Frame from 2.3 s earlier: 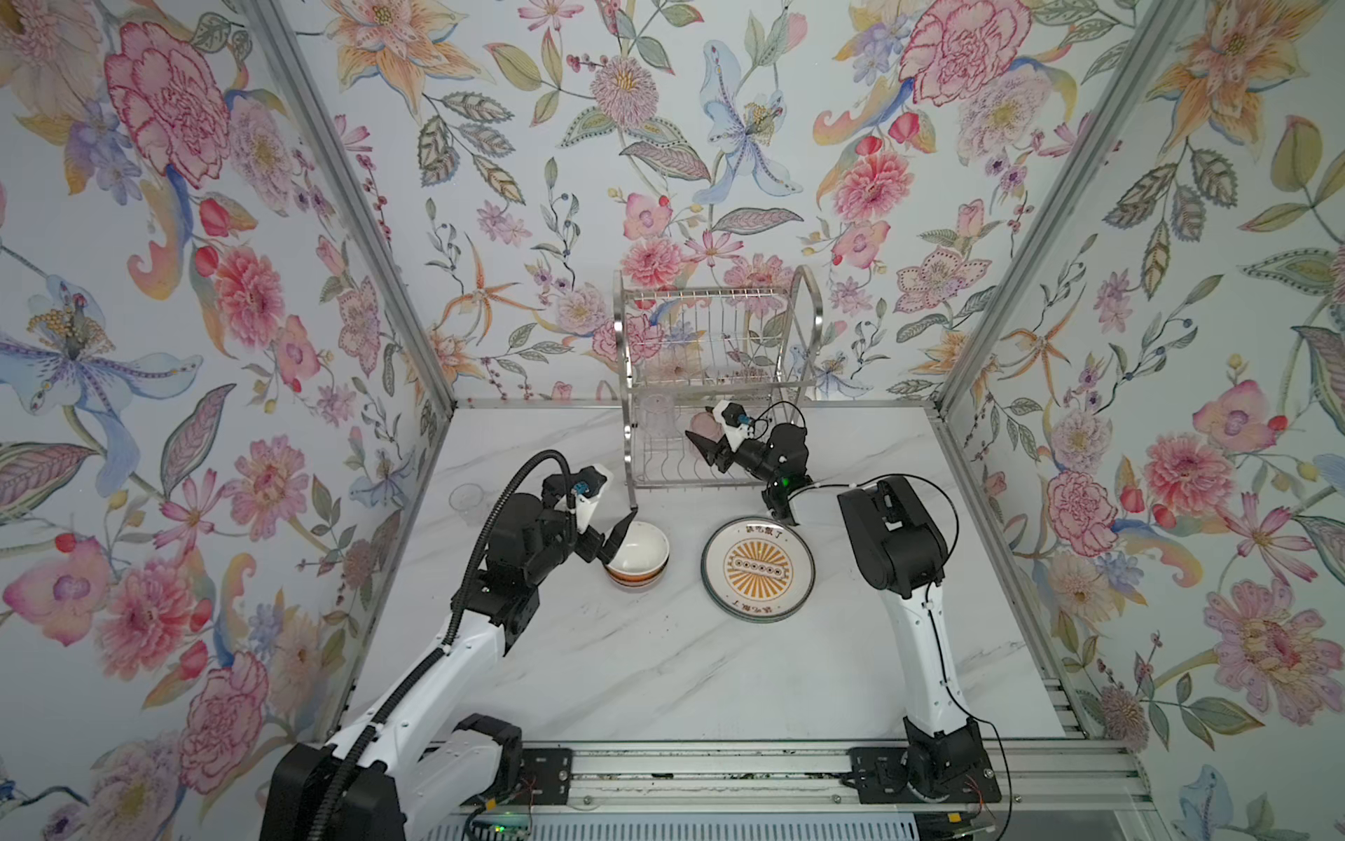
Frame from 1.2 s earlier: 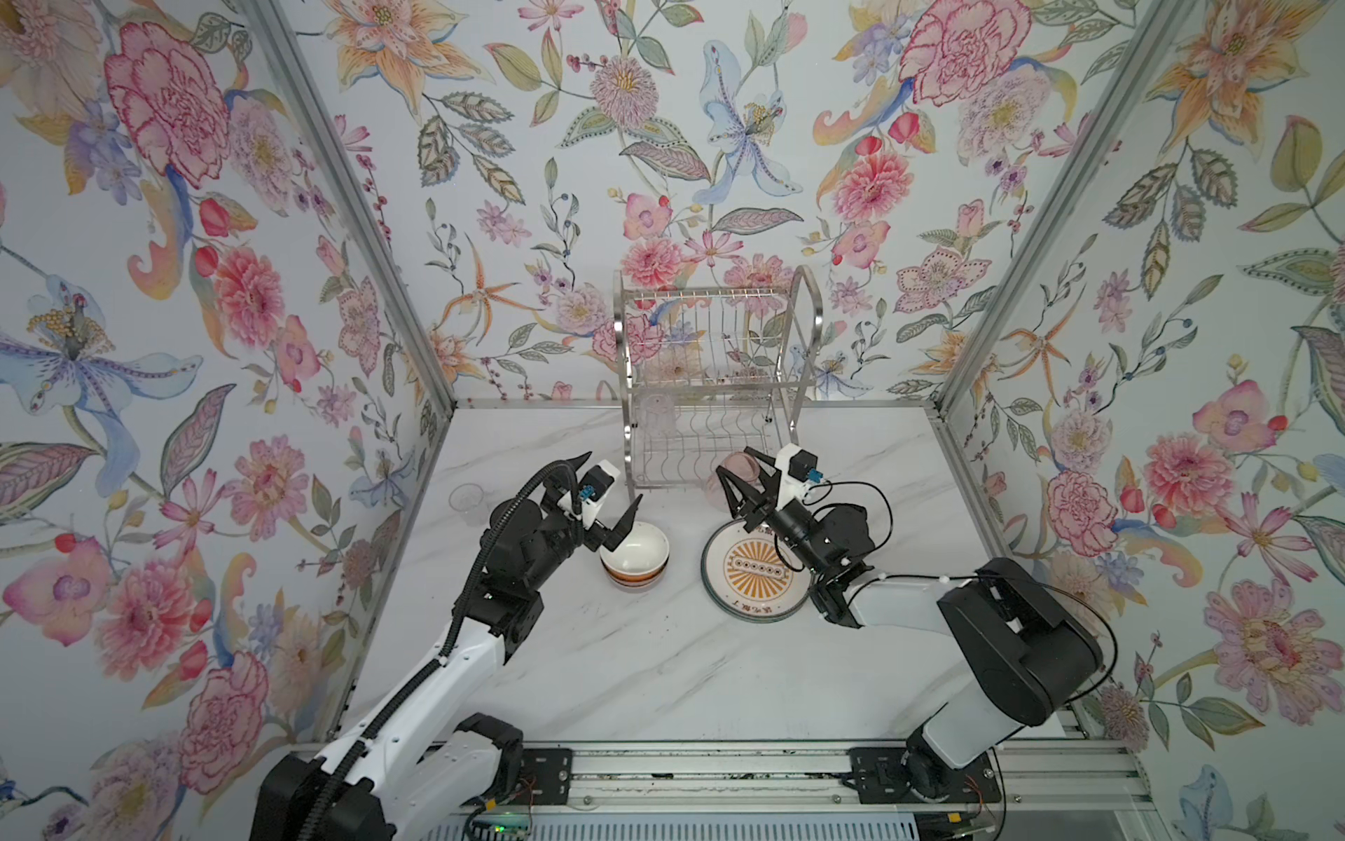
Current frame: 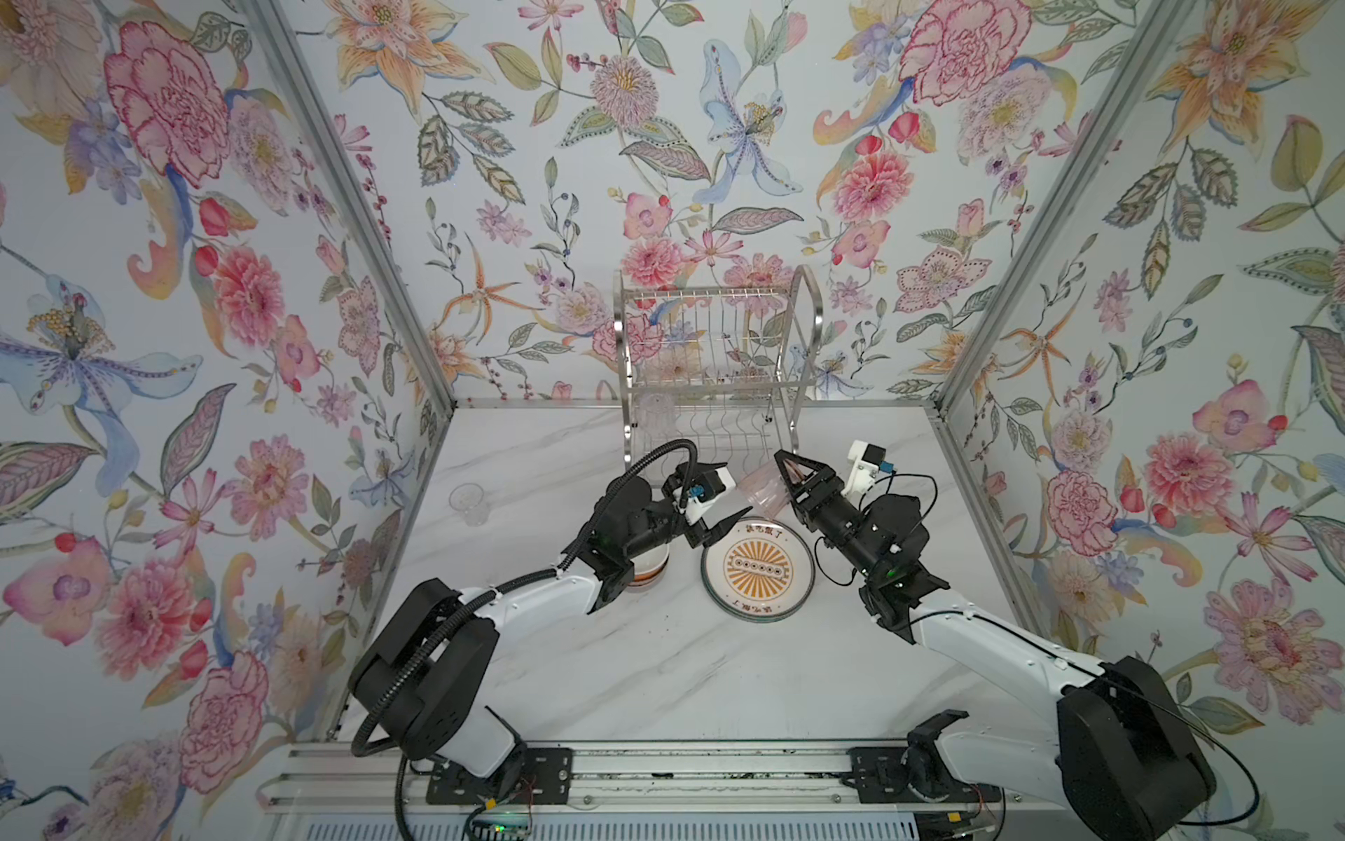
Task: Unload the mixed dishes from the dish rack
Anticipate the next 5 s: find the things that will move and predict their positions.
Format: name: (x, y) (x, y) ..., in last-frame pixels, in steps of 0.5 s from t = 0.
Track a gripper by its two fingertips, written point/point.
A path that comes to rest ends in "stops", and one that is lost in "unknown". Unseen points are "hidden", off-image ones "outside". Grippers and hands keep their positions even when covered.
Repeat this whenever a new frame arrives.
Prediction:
pink translucent cup: (767, 490) (762, 498) (756, 496) (750, 494) (701, 456) (610, 420) (542, 448) (532, 466) (525, 480) stops
robot's left gripper: (727, 467)/(751, 508) (752, 478)/(766, 501) (747, 475)/(752, 481) (744, 475)/(747, 478) (685, 442)/(688, 445) (573, 403)/(577, 404) (518, 443)/(522, 444) (506, 478)/(510, 479) (505, 477)/(509, 478) (508, 481)/(511, 483) (499, 469)/(516, 474)
robot's right gripper: (778, 454)/(782, 470) (774, 464)/(778, 480) (770, 459)/(771, 476) (769, 456)/(781, 477) (742, 477)/(781, 466) (710, 519)/(751, 479) (679, 544)/(714, 494) (680, 543)/(716, 493) stops

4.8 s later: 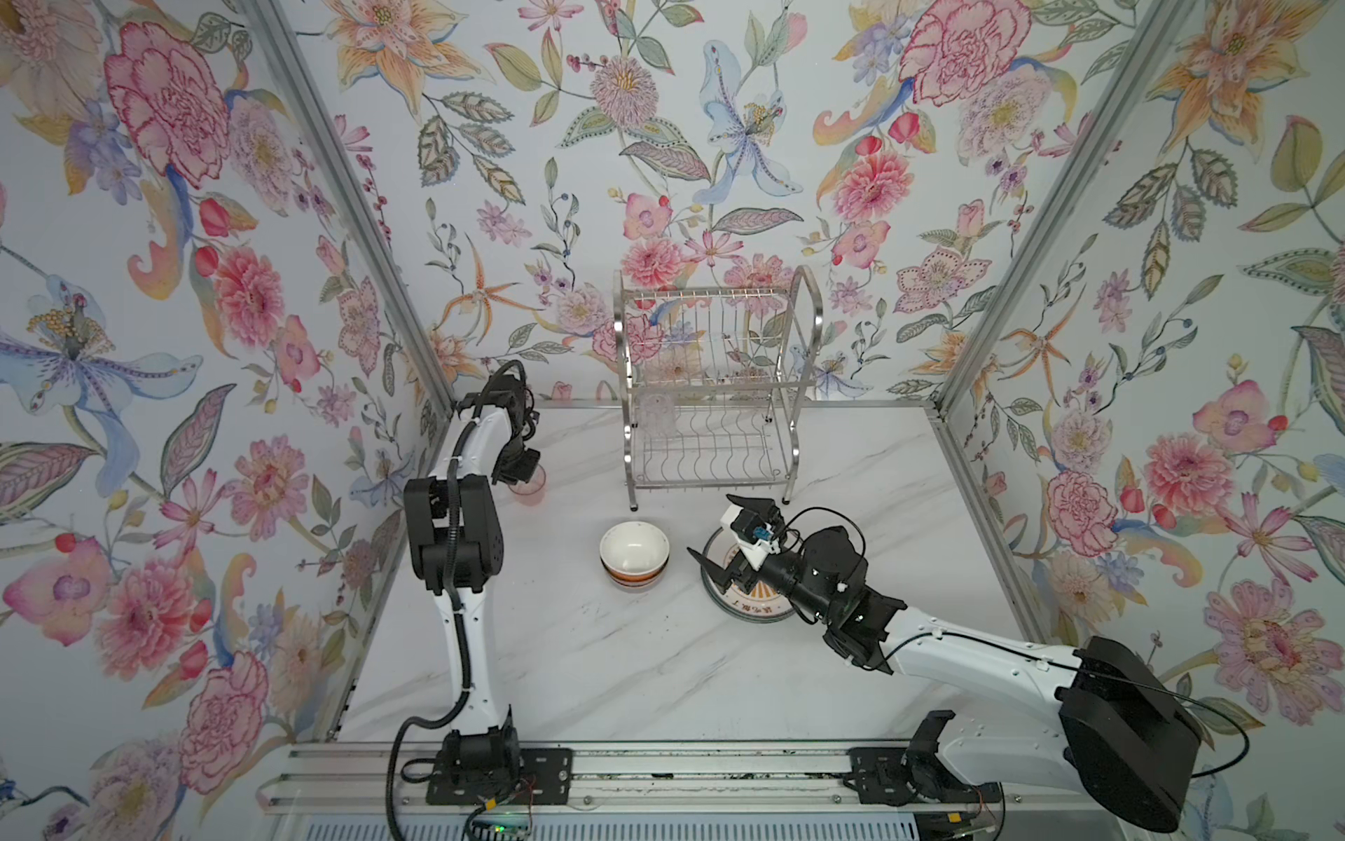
robot's left gripper: (505, 480)/(512, 482) (492, 464)/(523, 473) (482, 444)/(532, 454) (509, 403)/(564, 418) (523, 440)/(580, 463) (540, 475)/(593, 503) (550, 473)/(601, 503) stops
robot's right gripper: (689, 548)/(727, 498) (685, 547)/(722, 497) (690, 539)/(729, 490) (701, 521)/(738, 479) (681, 490)/(714, 449) (670, 472)/(702, 434) (667, 452)/(697, 416) (664, 441)/(690, 404) (650, 433)/(674, 395) (641, 435)/(662, 397) (636, 443)/(656, 404)

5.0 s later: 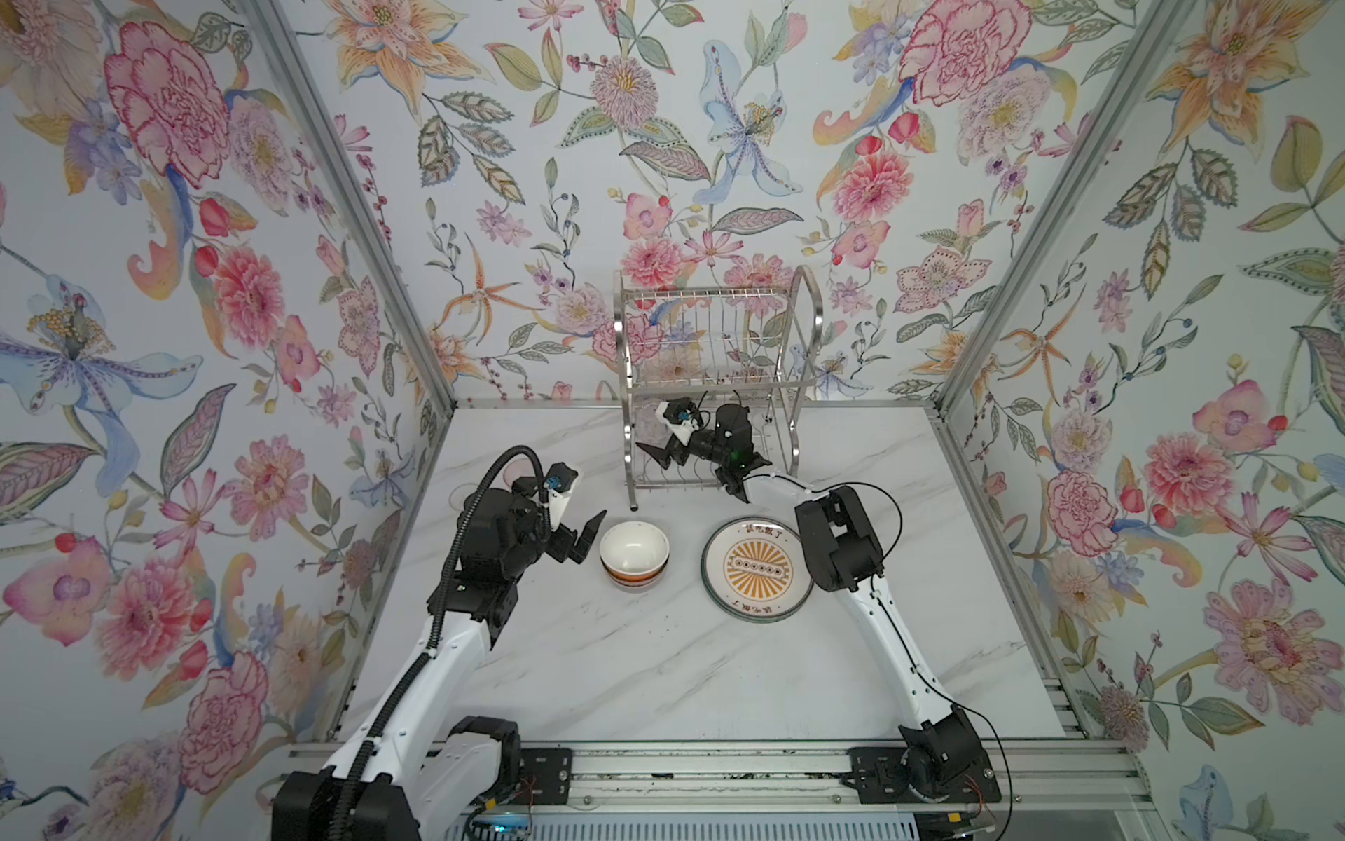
clear plastic cup: (656, 423) (656, 423) (658, 423) (666, 427) (674, 431) (683, 442) (702, 474) (751, 489) (765, 507) stops
robot's left gripper: (557, 480)/(604, 513) (558, 483)/(605, 516) (559, 483)/(606, 516) (560, 481)/(607, 515) (565, 472)/(613, 504) (565, 465)/(614, 497) (581, 455)/(629, 492) (632, 455)/(674, 503) (672, 466)/(707, 516) (718, 477)/(743, 519) (740, 479)/(758, 508)
robot's right gripper: (636, 442)/(656, 403) (636, 441)/(654, 408) (640, 439)/(655, 412) (648, 443)/(664, 417) (658, 445)/(676, 416) (666, 453)/(684, 420) (680, 495)/(701, 459) (732, 489)/(757, 473) (769, 482)/(779, 495) stops

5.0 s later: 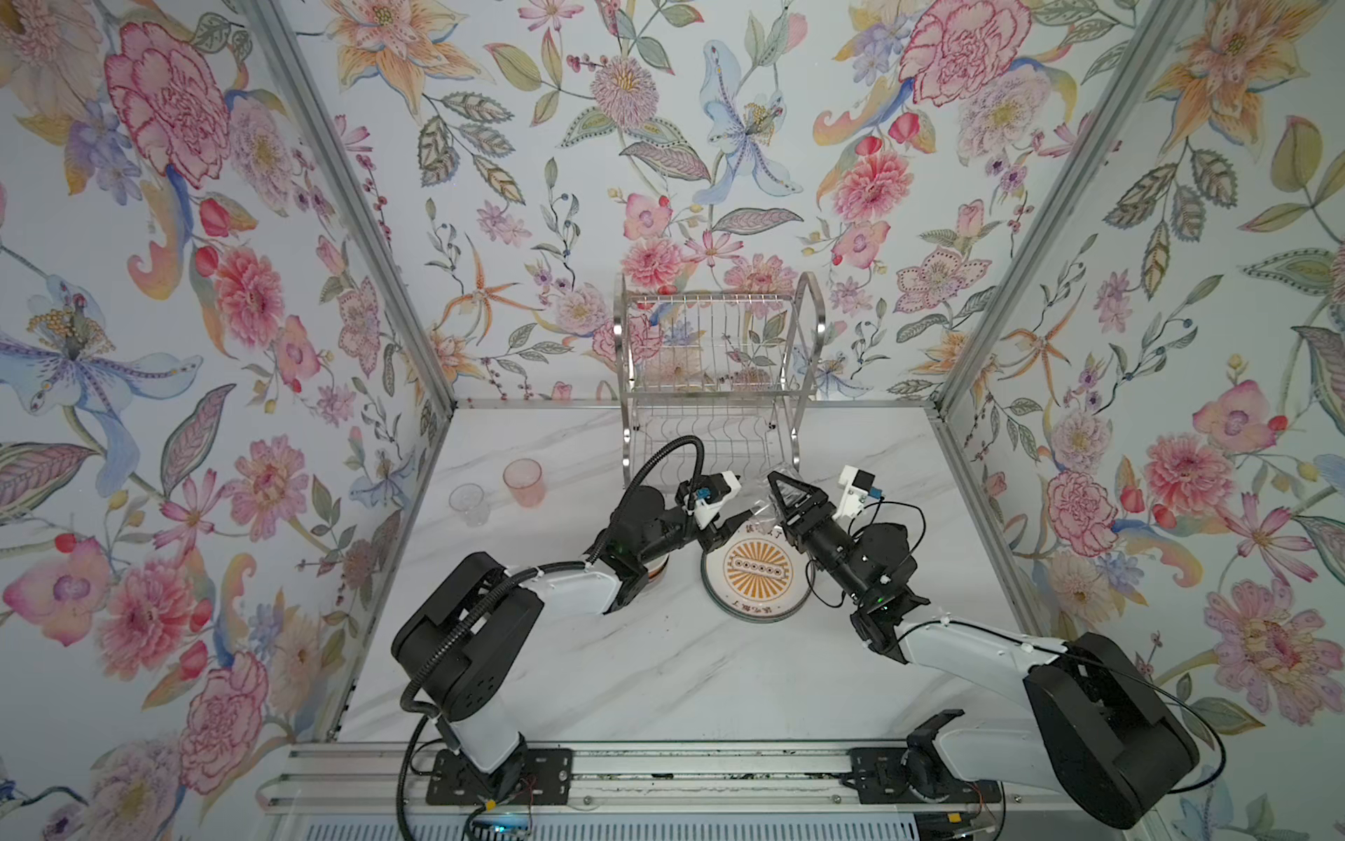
clear plastic cup: (759, 502) (756, 502) (752, 502) (738, 505) (672, 469) (582, 429) (569, 435) (575, 454) (578, 471) stops
robot's left gripper: (740, 479)/(758, 508) (748, 484)/(758, 499) (750, 480)/(752, 483) (728, 483)/(731, 487) (641, 461)/(645, 463) (551, 421)/(556, 422) (543, 430)/(547, 431) (554, 450)/(558, 451) (558, 460)/(561, 461) stops
robot's right gripper: (771, 475)/(773, 492) (769, 478)/(770, 495) (771, 476)/(769, 492) (769, 477)/(783, 482) (755, 508)/(797, 477) (736, 531)/(778, 487) (733, 532)/(775, 488) (738, 530)/(782, 489) stops

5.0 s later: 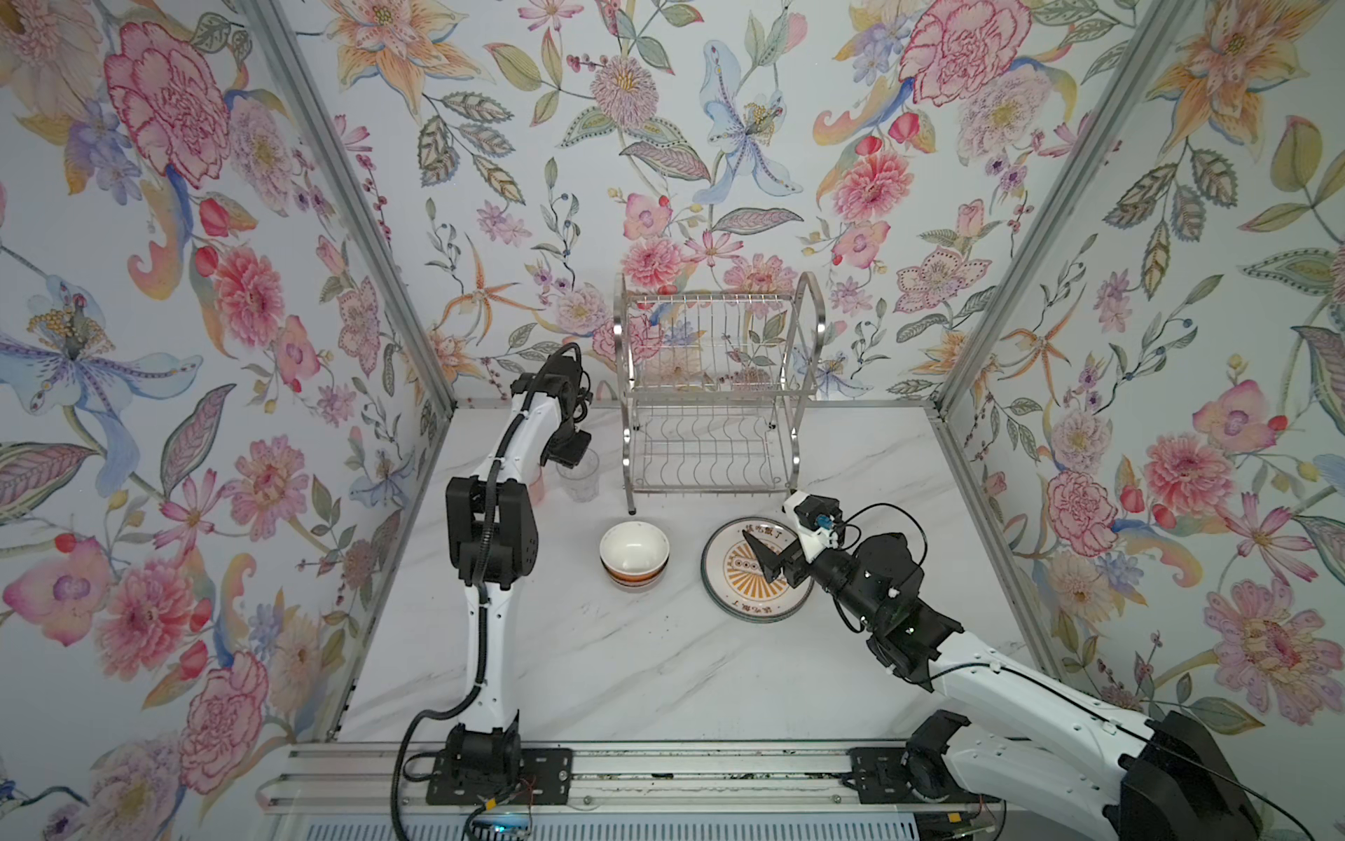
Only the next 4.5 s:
robot's left gripper: (551, 456)/(569, 463) (528, 413)/(572, 428) (504, 408)/(565, 422) (487, 477)/(549, 482) (477, 505)/(536, 500) (474, 517)/(532, 510) stops
robot's right gripper: (745, 531)/(791, 493) (738, 528)/(783, 490) (782, 484)/(835, 459) (842, 456)/(904, 452) (881, 473)/(944, 483) (904, 497)/(962, 516) (896, 513)/(953, 531) (863, 529)/(918, 534) (858, 520)/(912, 521) (875, 513)/(930, 522)

